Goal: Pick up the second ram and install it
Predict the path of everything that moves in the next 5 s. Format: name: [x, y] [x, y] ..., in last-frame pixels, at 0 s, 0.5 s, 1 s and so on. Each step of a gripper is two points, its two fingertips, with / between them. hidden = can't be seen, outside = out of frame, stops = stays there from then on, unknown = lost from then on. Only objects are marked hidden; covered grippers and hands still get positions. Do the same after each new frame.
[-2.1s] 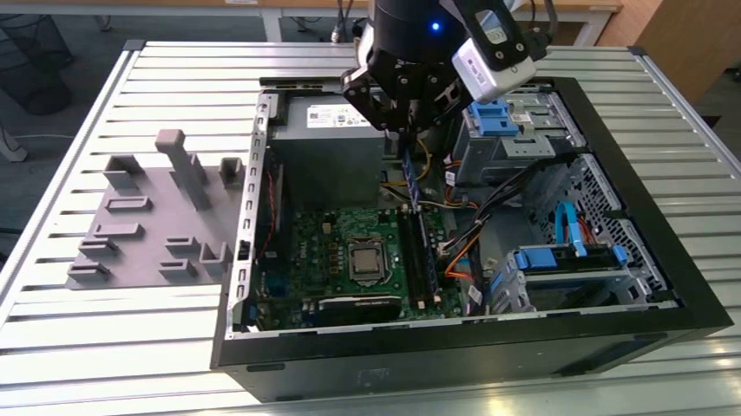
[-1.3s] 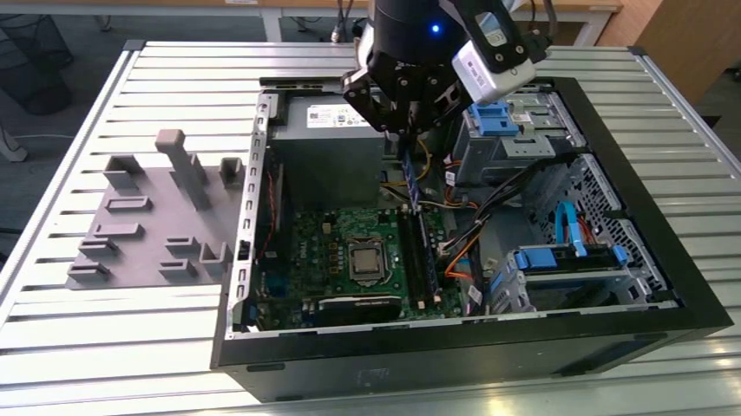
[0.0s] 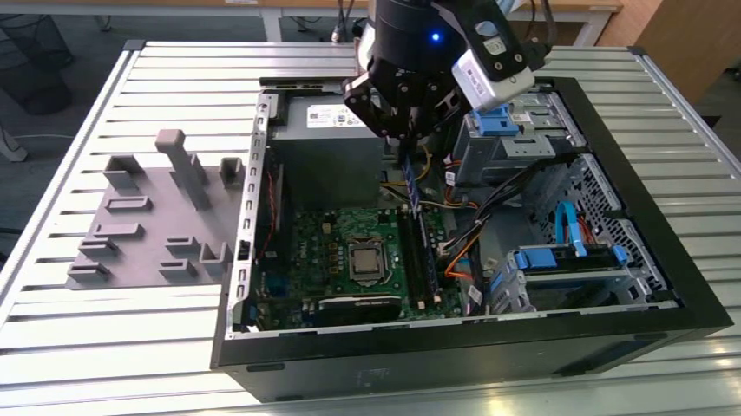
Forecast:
blue RAM stick: [409, 173] [409, 176] [409, 178] [409, 179] [409, 180] [409, 181] [408, 183] [408, 186] stops
gripper: [406, 164]/[402, 165] [406, 165]/[402, 165] [405, 168]/[402, 168] [405, 169]/[401, 169] [405, 170]/[401, 170] [405, 171]/[401, 172] [405, 175]/[401, 175] [405, 178]/[401, 179] stops

